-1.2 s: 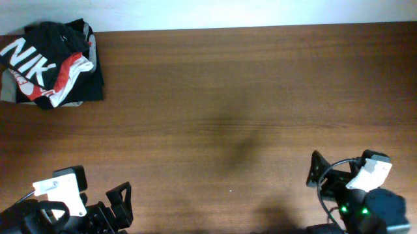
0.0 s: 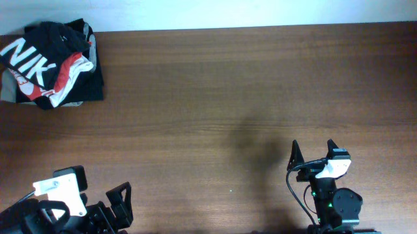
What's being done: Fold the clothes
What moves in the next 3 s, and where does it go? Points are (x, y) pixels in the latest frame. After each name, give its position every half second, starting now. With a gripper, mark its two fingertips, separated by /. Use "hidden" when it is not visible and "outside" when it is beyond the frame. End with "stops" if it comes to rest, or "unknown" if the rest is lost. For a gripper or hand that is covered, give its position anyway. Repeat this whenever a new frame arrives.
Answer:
robot's left gripper: (89, 196)/(129, 186) (89, 196)/(129, 186) (100, 159)/(140, 163) (114, 142)/(148, 146) (108, 149)/(140, 145) stops

